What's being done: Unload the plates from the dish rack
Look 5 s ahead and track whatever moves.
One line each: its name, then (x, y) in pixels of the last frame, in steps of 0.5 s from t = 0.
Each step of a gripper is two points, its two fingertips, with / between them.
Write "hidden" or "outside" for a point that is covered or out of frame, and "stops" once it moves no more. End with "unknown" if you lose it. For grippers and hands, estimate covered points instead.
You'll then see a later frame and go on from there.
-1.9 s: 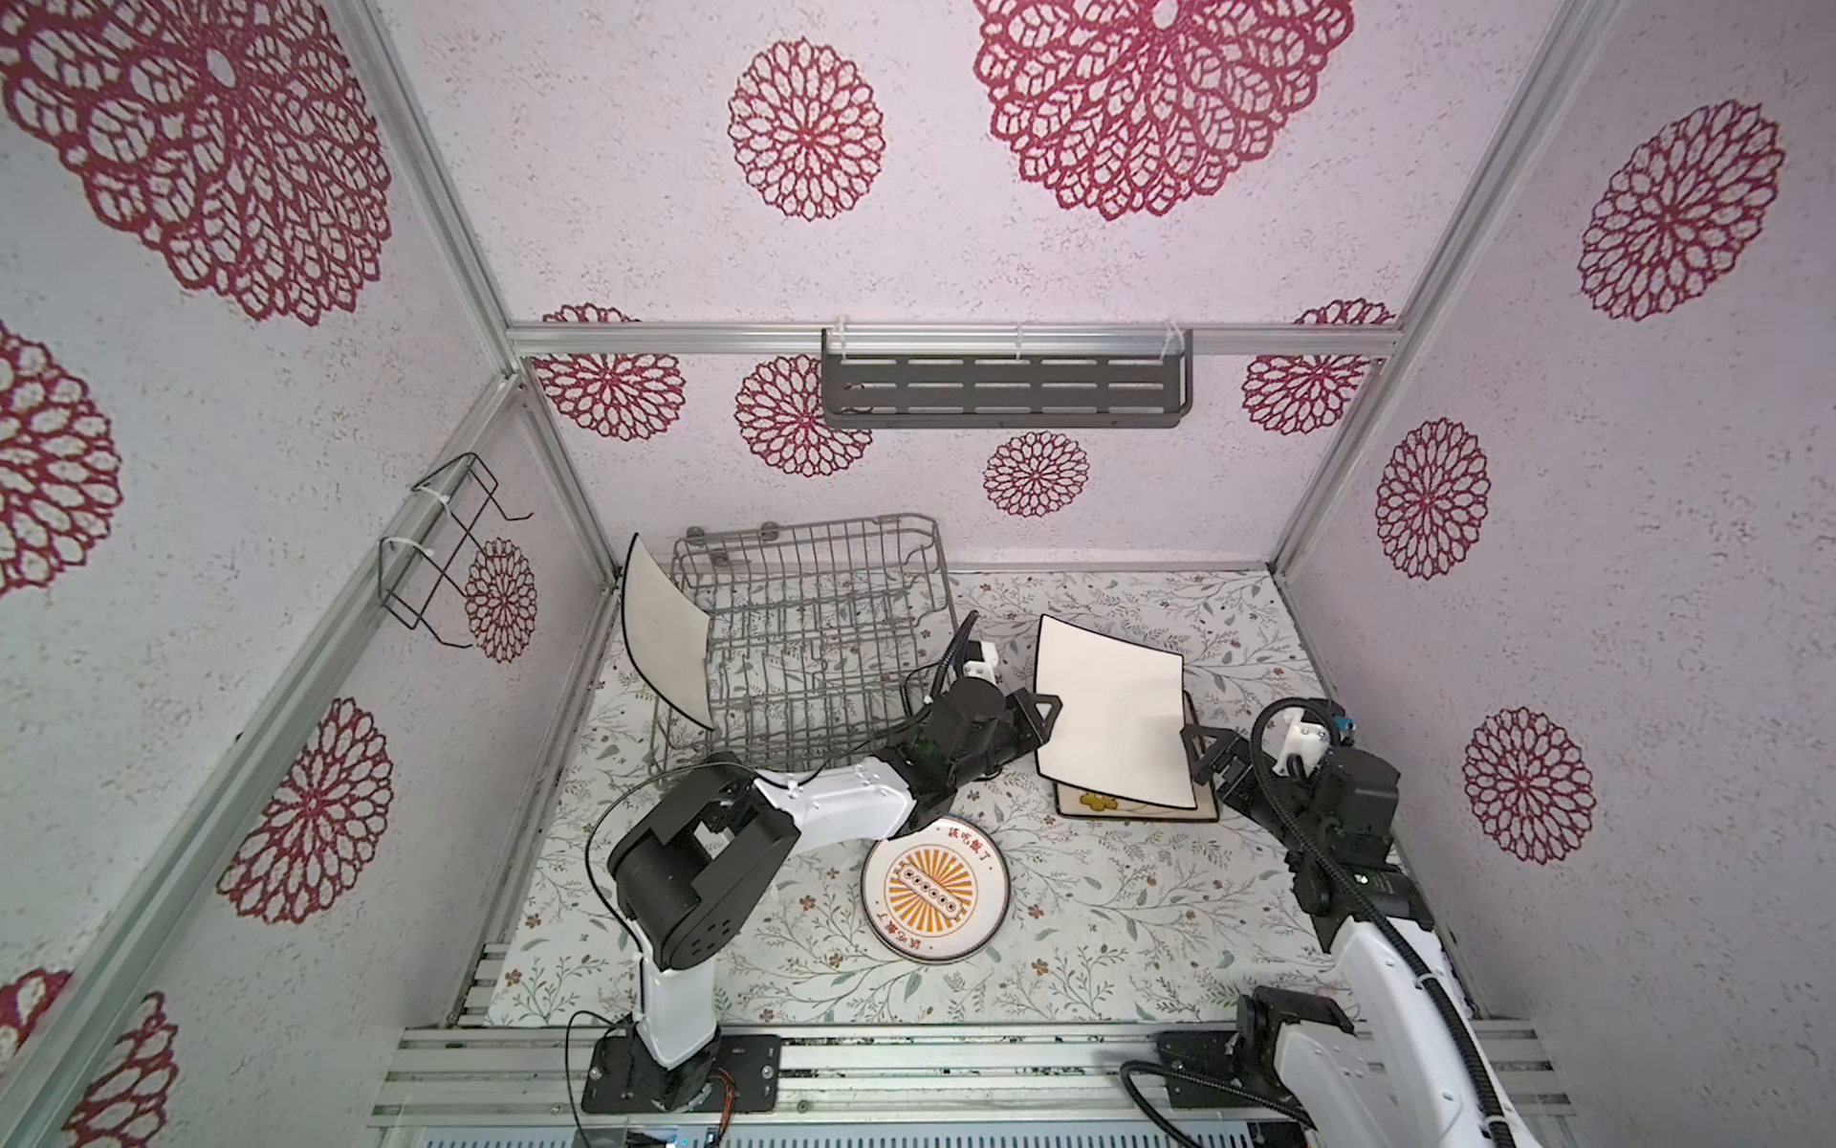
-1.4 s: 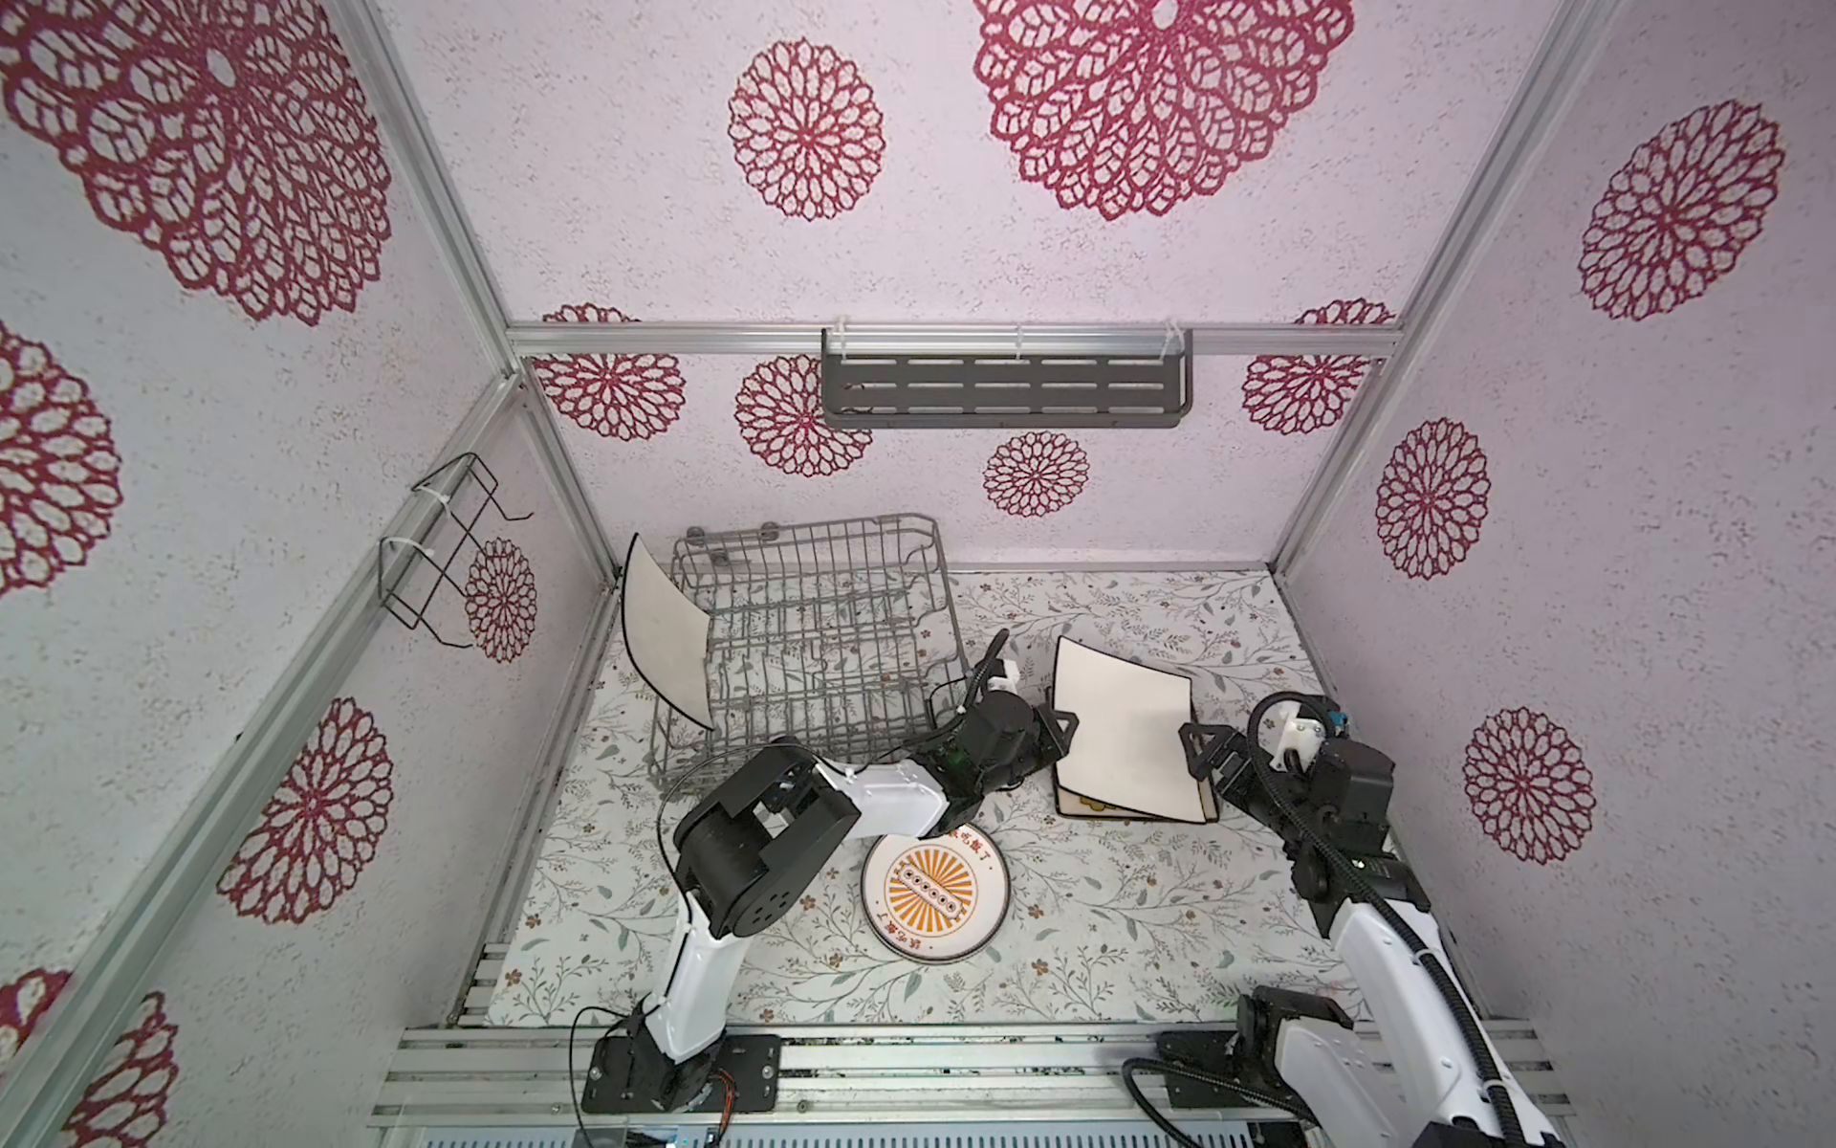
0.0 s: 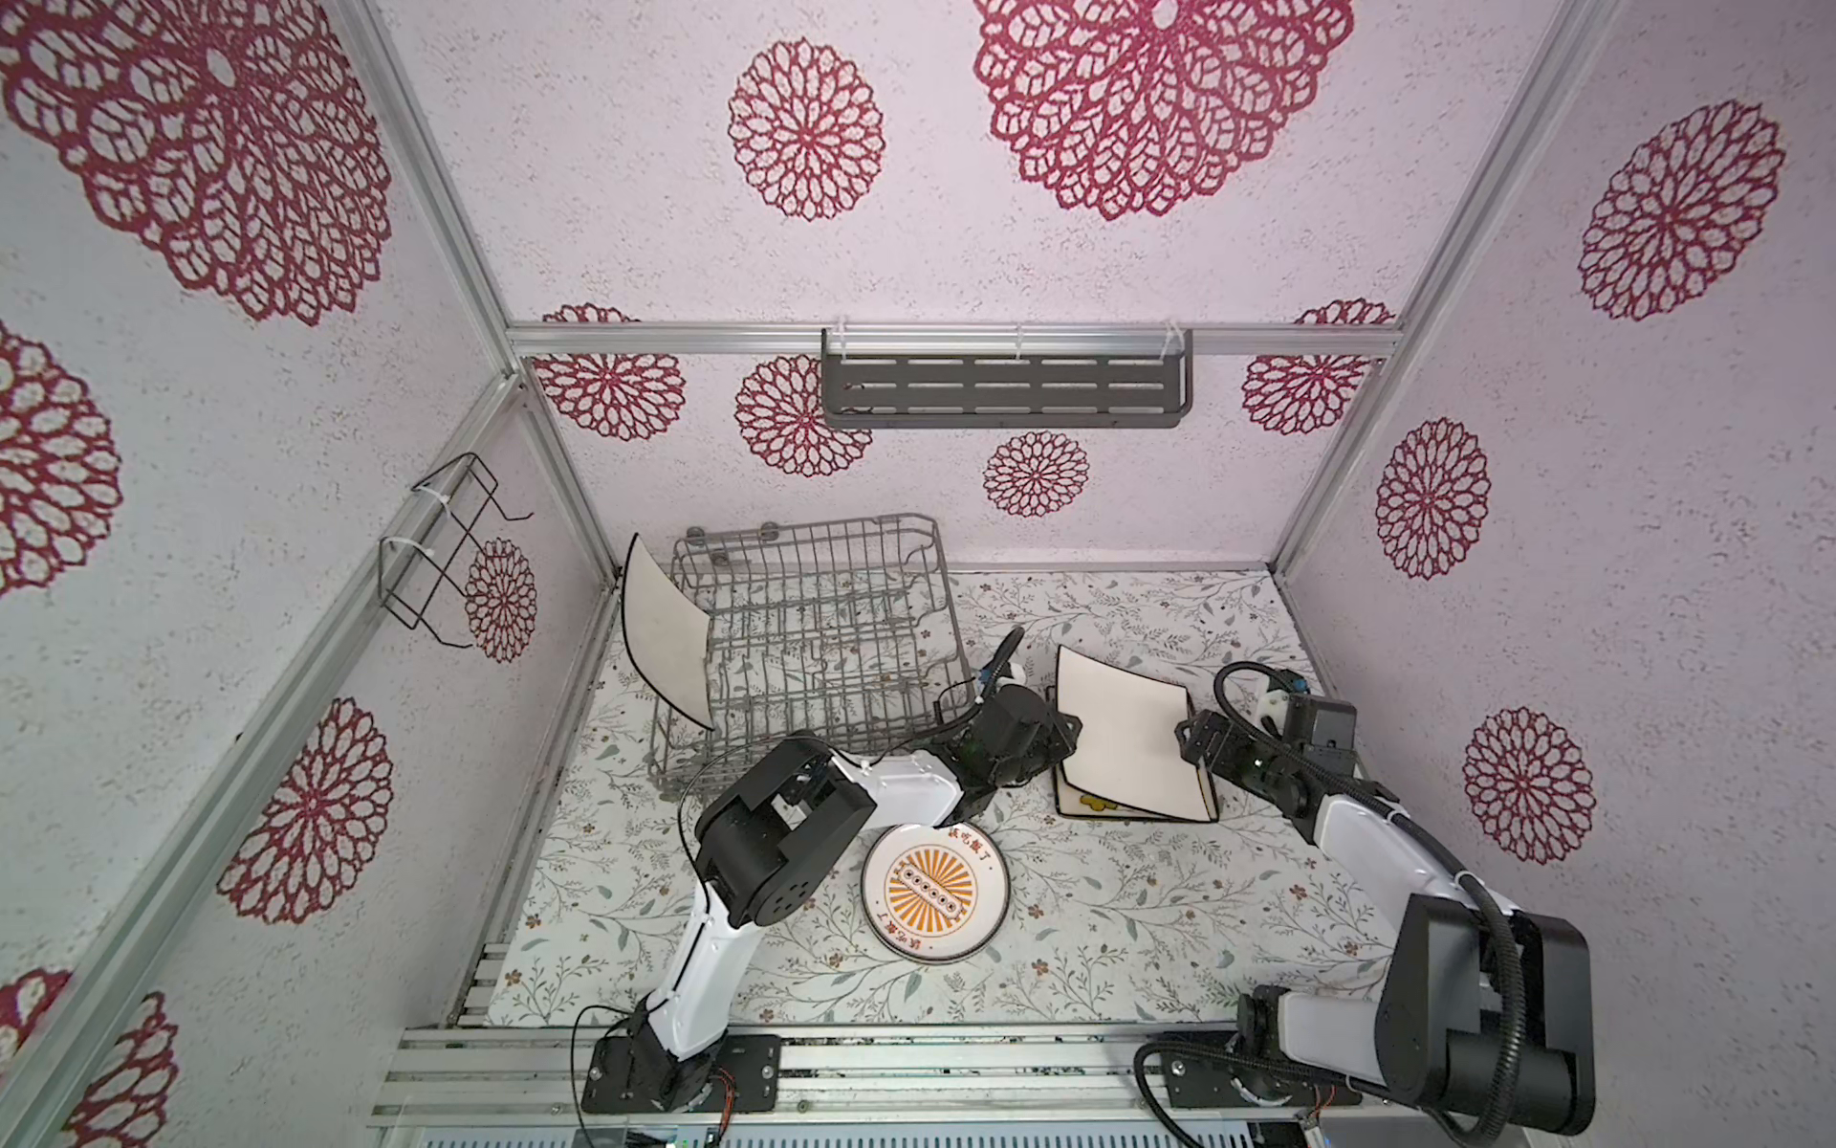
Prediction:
robot's left gripper: (1072, 726)/(1079, 722) (1065, 741)/(1075, 735) (1063, 745)/(1076, 739) (1062, 746)/(1077, 740) (1059, 746)/(1081, 739) stops

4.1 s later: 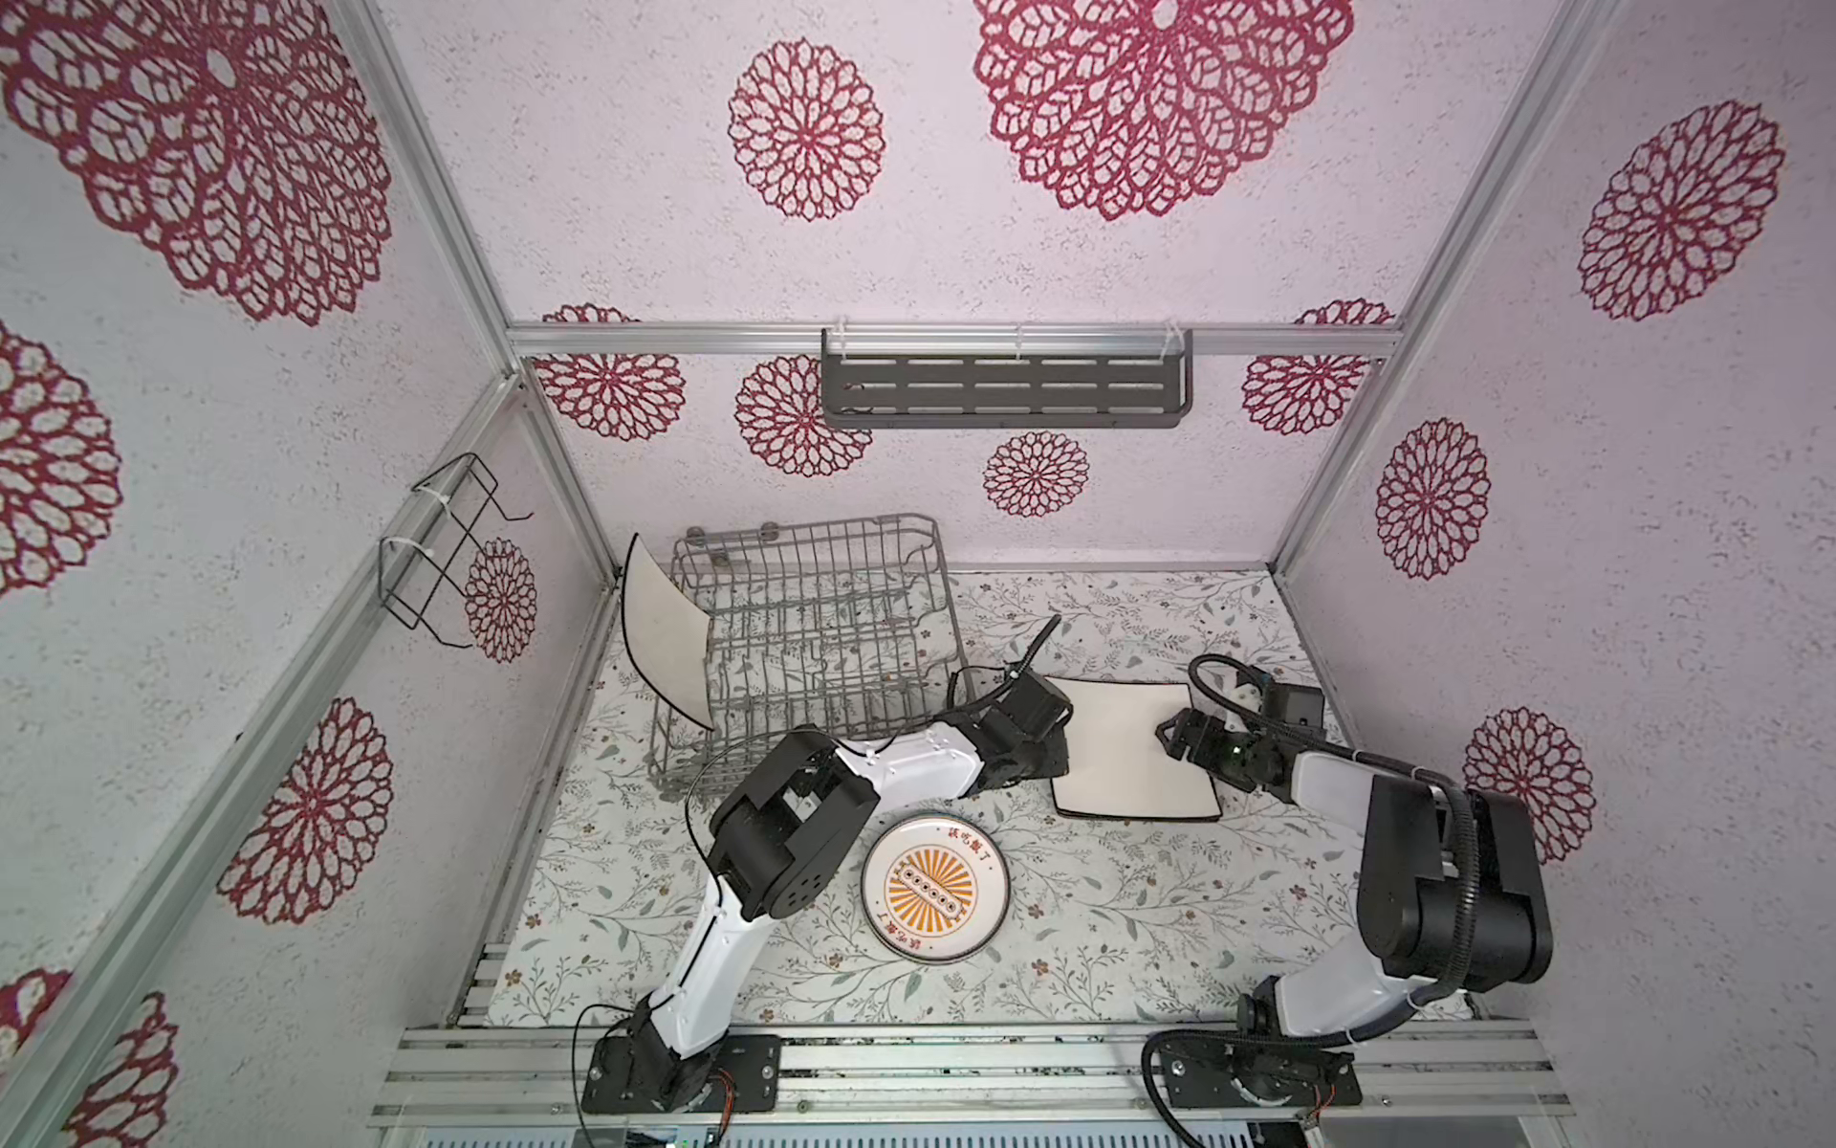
robot's left gripper: (1039, 751)/(1059, 749) (1045, 749)/(1058, 748) (1047, 749)/(1058, 749) (1053, 746)/(1072, 745) (1035, 707)/(1065, 709) (886, 559)/(964, 568) (596, 539)/(704, 527) (531, 581)/(632, 557) (553, 604)/(639, 581) (566, 609)/(637, 588) (590, 606)/(647, 590)
robot's right gripper: (1159, 731)/(1205, 754) (1160, 730)/(1207, 753) (1162, 727)/(1210, 750) (1162, 728)/(1211, 750) (1175, 707)/(1226, 728) (1142, 659)/(1201, 664) (949, 661)/(1011, 608) (841, 676)/(896, 616) (813, 727)/(850, 668) (793, 736)/(819, 685) (782, 713)/(805, 670)

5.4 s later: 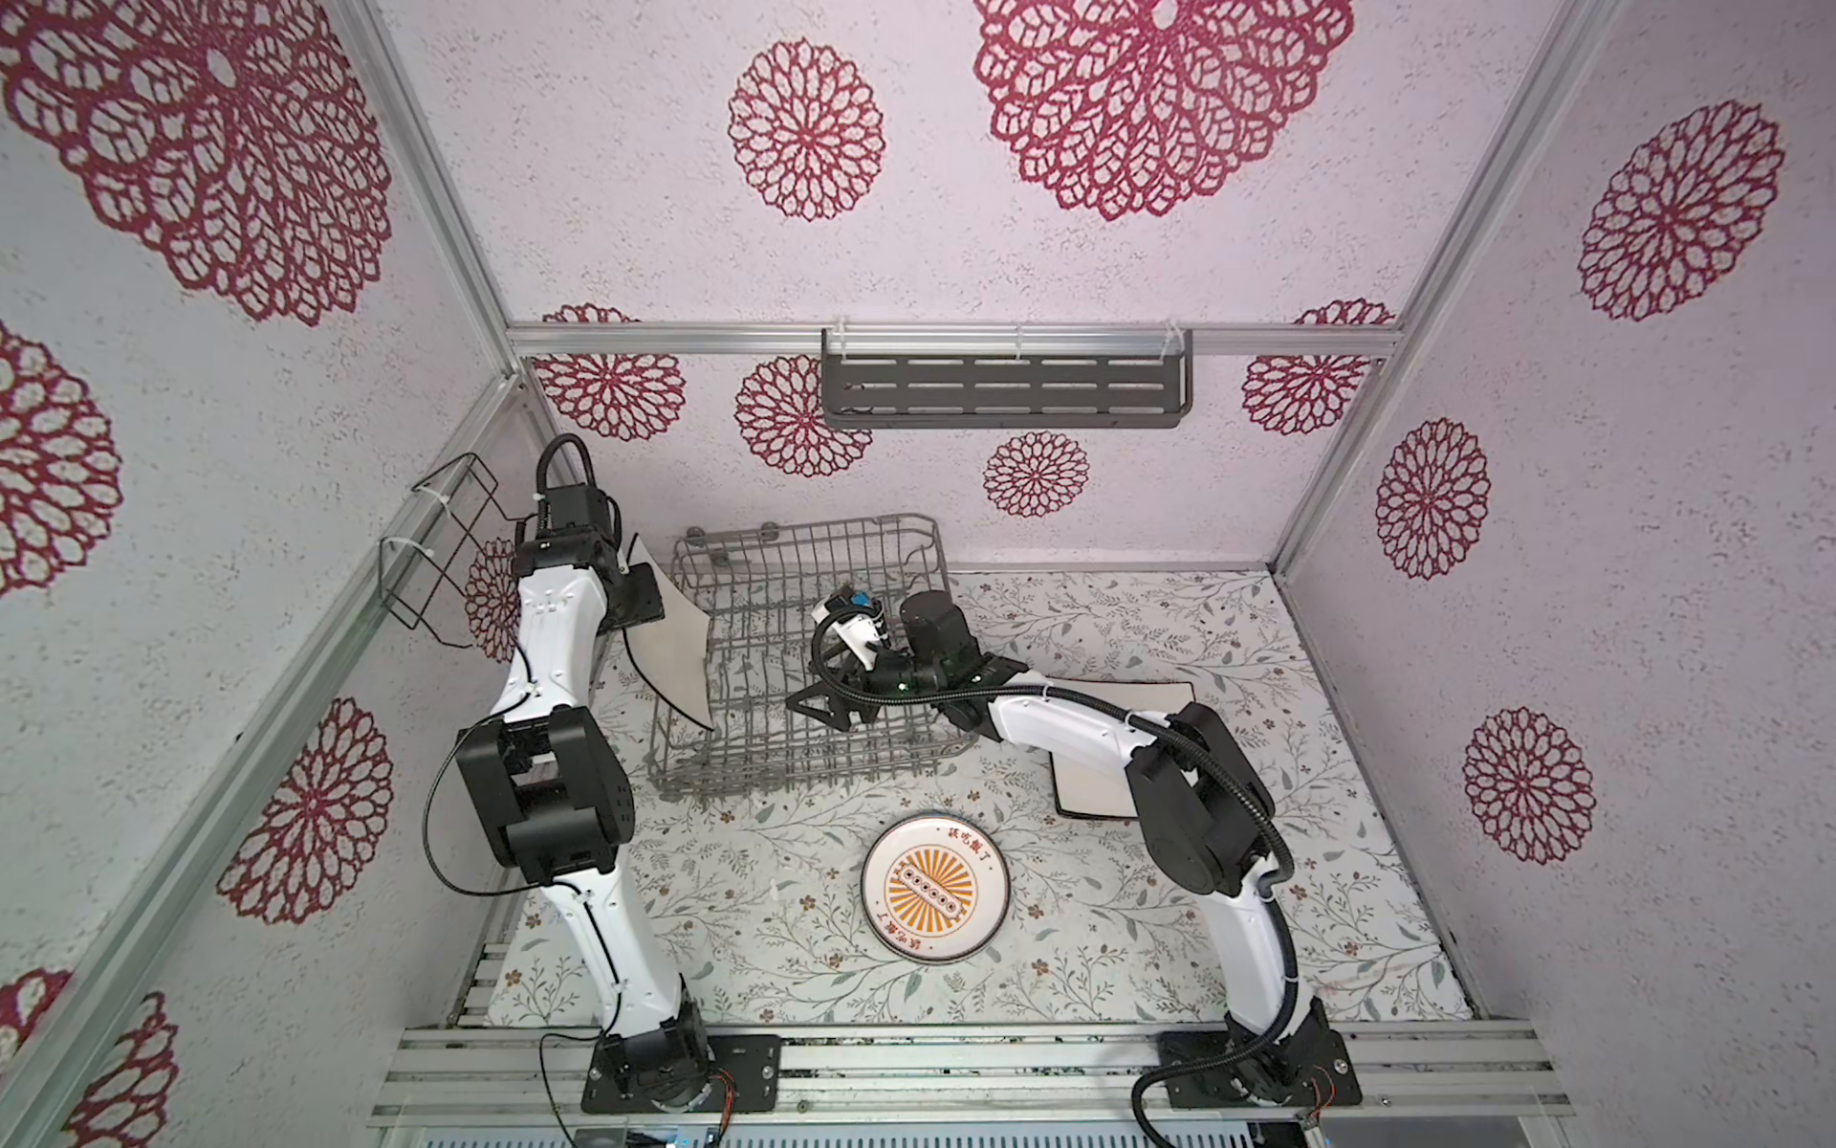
white square plate with black rim: (666, 631) (668, 631) (671, 629) (673, 627) (678, 613) (677, 581) (666, 561) (666, 562) (708, 596) (743, 613) (769, 609)
robot's left gripper: (614, 619)/(650, 608) (629, 617)/(646, 612) (636, 615)/(645, 612) (643, 620)/(652, 618) (639, 593)/(649, 592) (641, 567)/(652, 566) (624, 556)/(636, 554) (609, 568)/(622, 565) (648, 611)/(658, 607) (688, 626)/(695, 621) (708, 628)/(713, 622)
robot's right gripper: (788, 700)/(811, 665) (792, 694)/(813, 661) (796, 691)/(819, 660) (806, 696)/(833, 665) (824, 675)/(857, 644) (847, 663)/(884, 633) (884, 652)/(925, 618) (923, 660)/(970, 624) (961, 665)/(1015, 629) (1011, 689)/(1069, 658) (1073, 678)/(1137, 662)

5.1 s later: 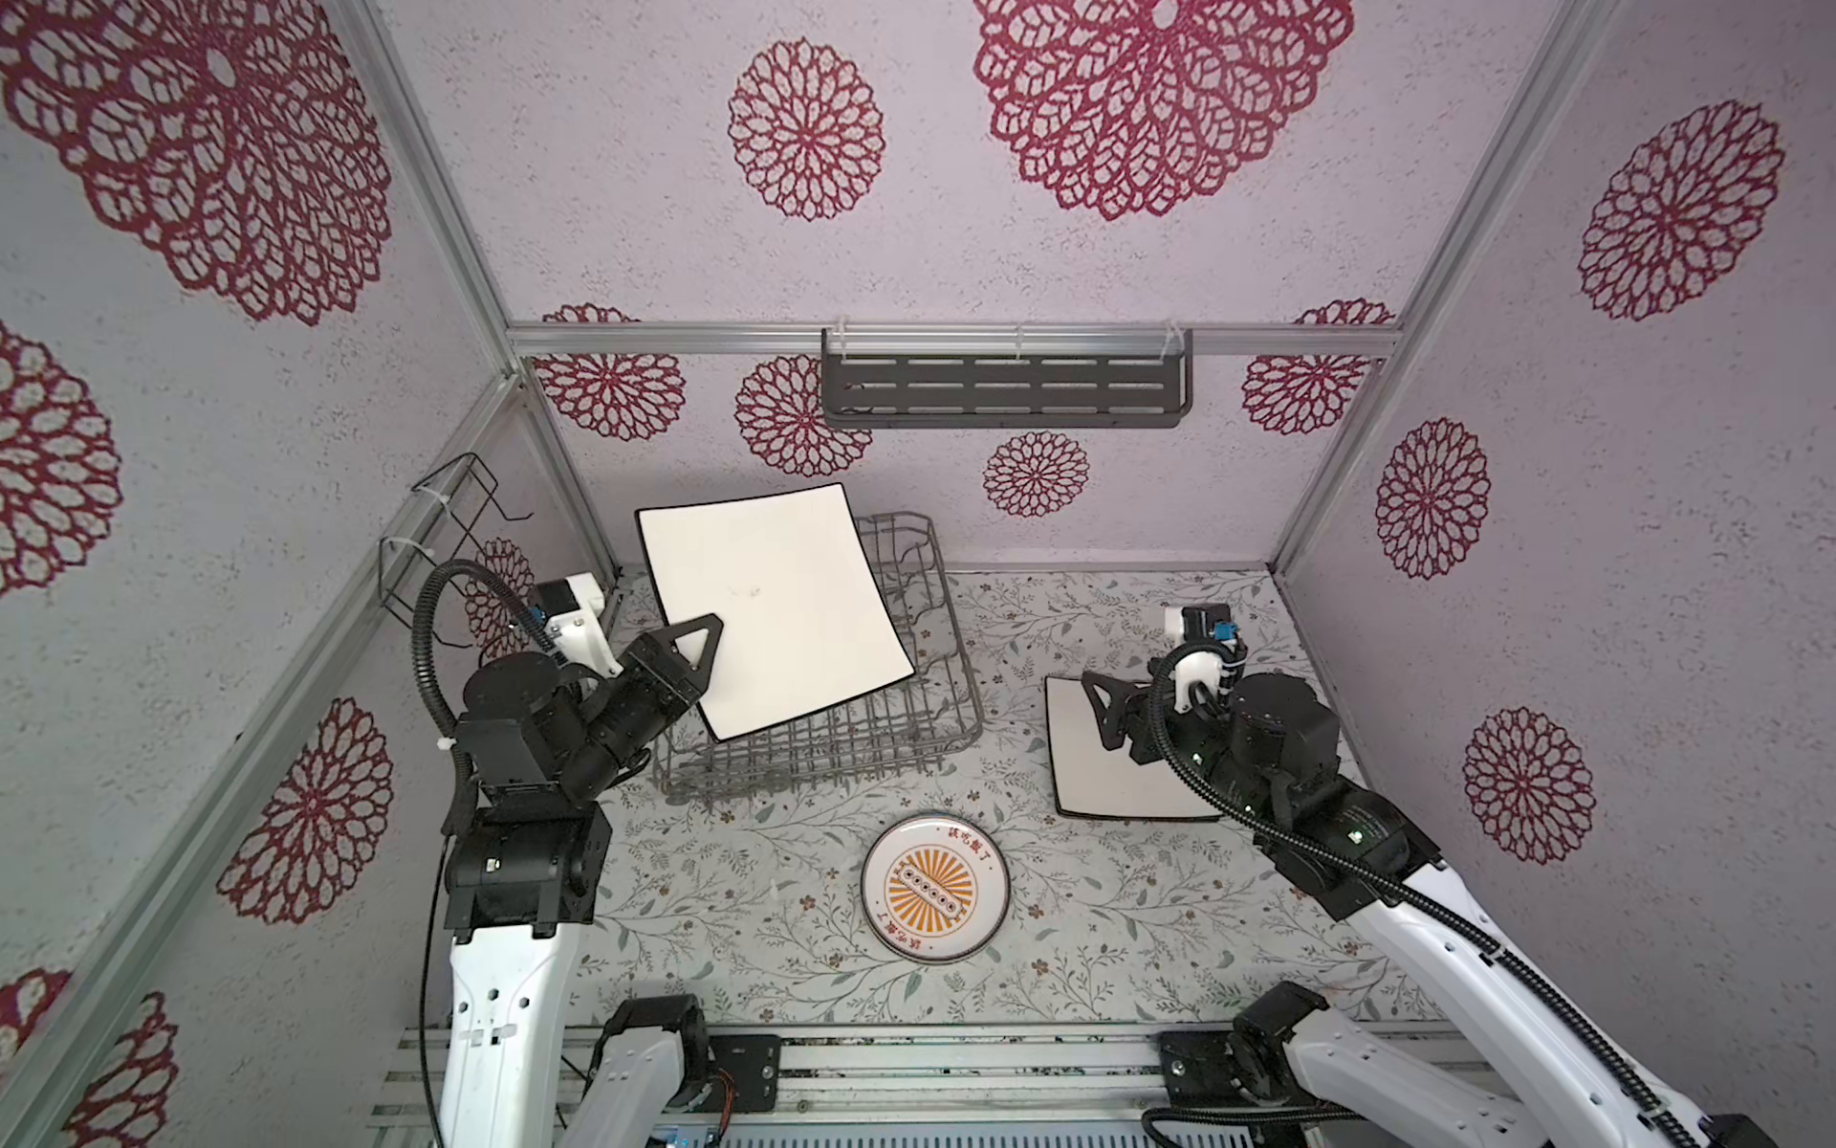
white square plate with black rim: (775, 608) (798, 614) (841, 617) (898, 629) (950, 651) (990, 670) (1037, 687) (1087, 708) (1101, 717) (1110, 720) (1113, 726)
robot's left gripper: (710, 625)/(715, 620) (735, 627)/(740, 622) (779, 626)/(784, 620) (838, 633)/(844, 628) (893, 649)/(899, 644) (935, 667)/(941, 663) (981, 681)/(987, 677) (1035, 692)/(1042, 689) (1054, 704)/(1061, 701) stops
robot's right gripper: (1085, 677)/(1150, 664) (1112, 677)/(1177, 672) (1121, 674)/(1186, 671) (1139, 674)/(1204, 675) (1159, 675)/(1224, 681) (1178, 673)/(1247, 686) (1189, 679)/(1256, 697) (1194, 699)/(1258, 721) (1201, 705)/(1264, 729) (1203, 706)/(1264, 733) (1193, 711)/(1250, 743)

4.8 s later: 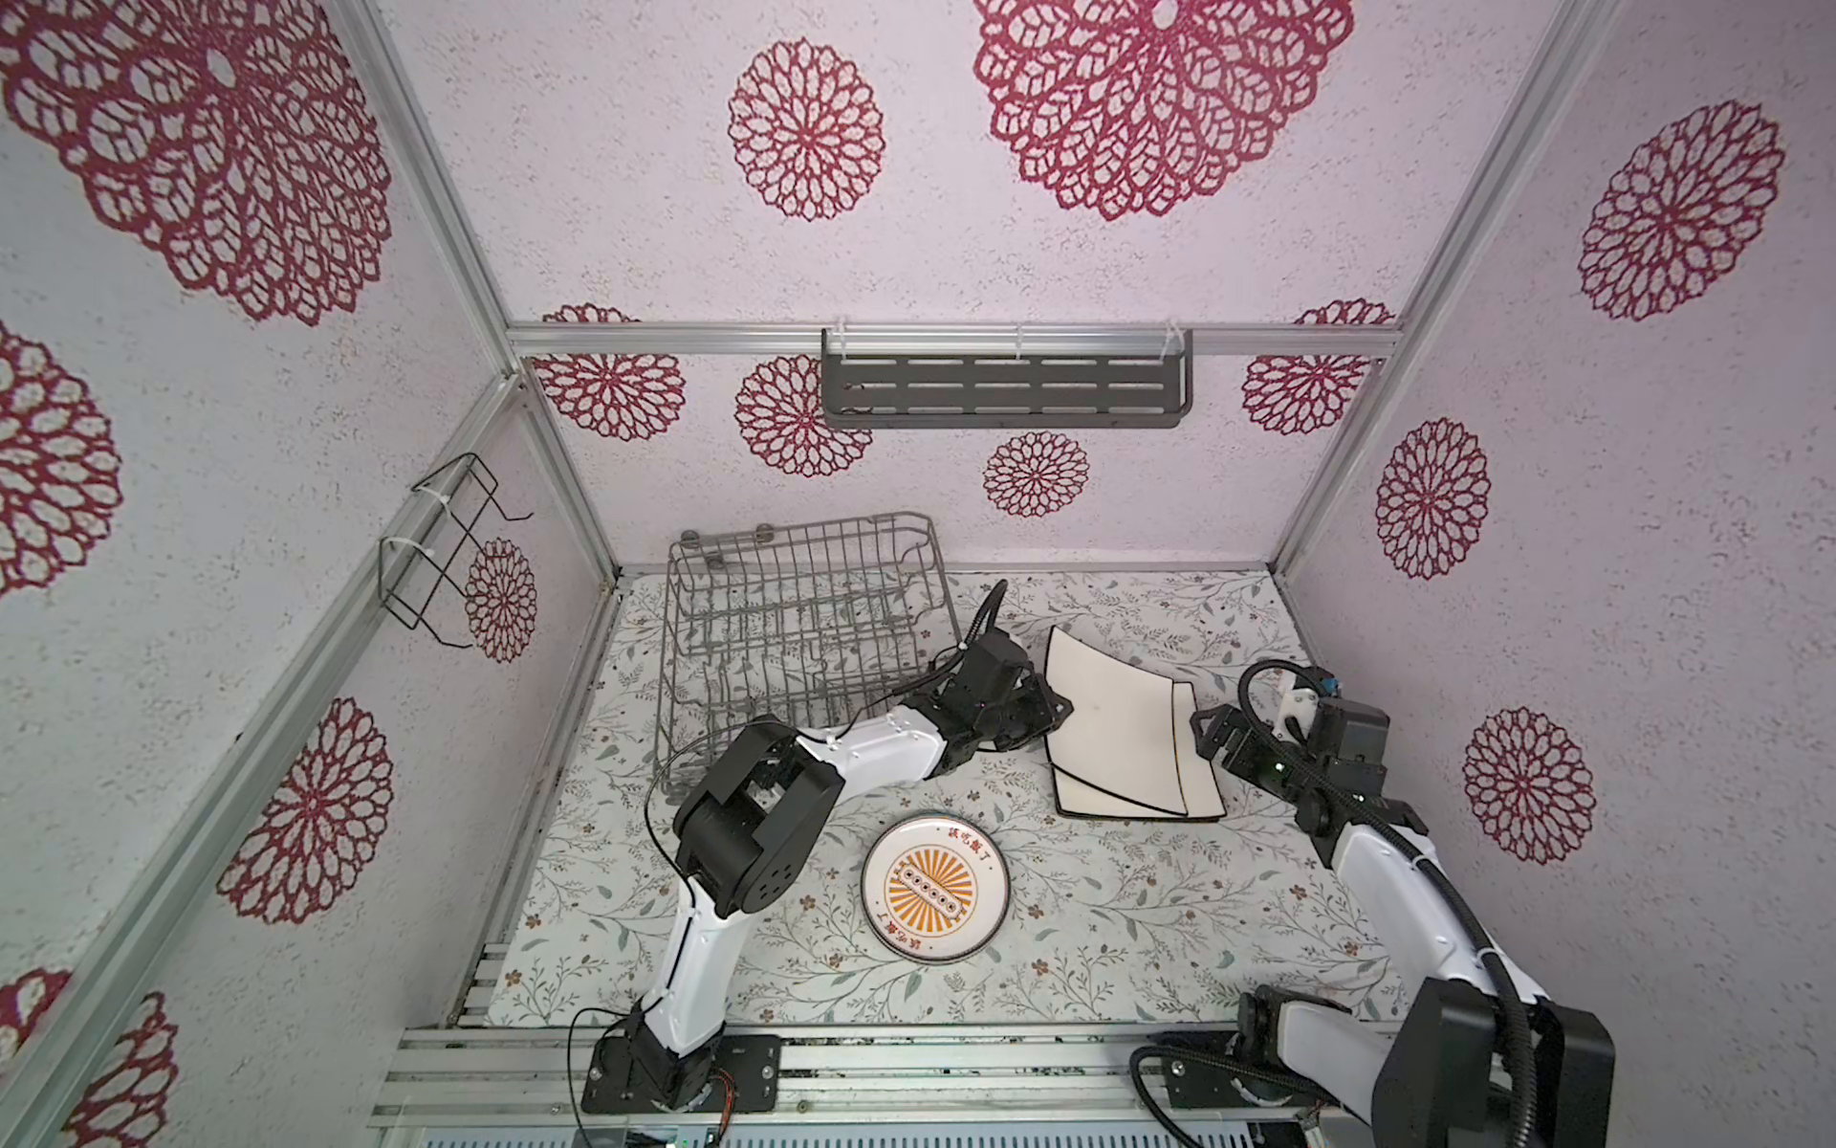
robot's left gripper: (1064, 709)/(1071, 705) (1058, 720)/(1074, 710) (1049, 740)/(1068, 731) (1045, 748)/(1065, 741) (1054, 739)/(1073, 733) (1059, 739)/(1077, 735) (1038, 682)/(1063, 683) (988, 656)/(1020, 661) (837, 621)/(896, 624) (636, 717)/(727, 694) (588, 765)/(669, 729)
robot's right gripper: (1194, 718)/(1252, 748) (1189, 705)/(1244, 736) (1184, 710)/(1240, 739) (1181, 713)/(1235, 740) (1180, 716)/(1233, 743) (1180, 719)/(1231, 744) (1186, 702)/(1247, 727) (1180, 675)/(1251, 687) (1152, 669)/(1227, 668) (1128, 687)/(1205, 678) (1145, 713)/(1226, 708)

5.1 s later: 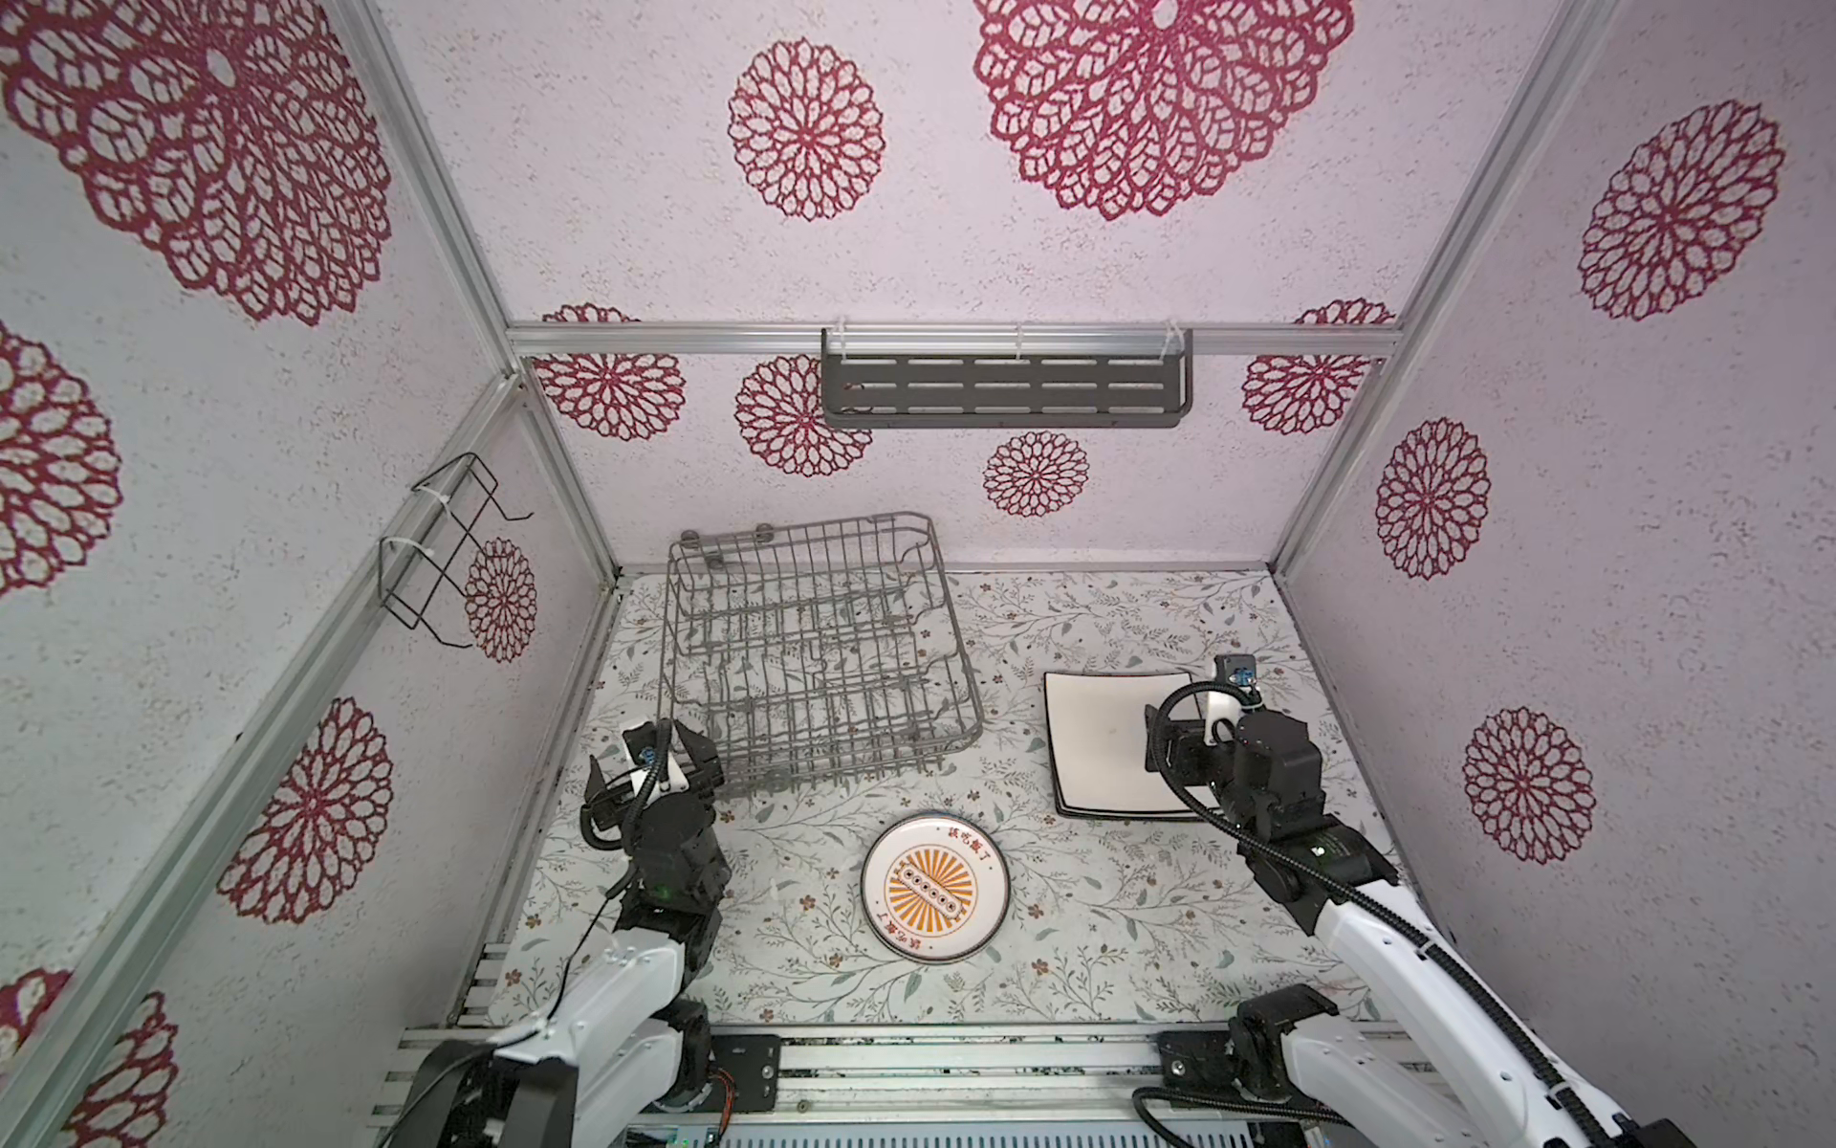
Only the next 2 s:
robot's left gripper: (594, 762)/(673, 728) (607, 739)/(679, 710) (615, 720)/(686, 695) stops
robot's right gripper: (1146, 711)/(1227, 707) (1144, 711)/(1226, 707) (1157, 713)/(1239, 713) (1215, 721)/(1295, 738) (1190, 729)/(1265, 741)

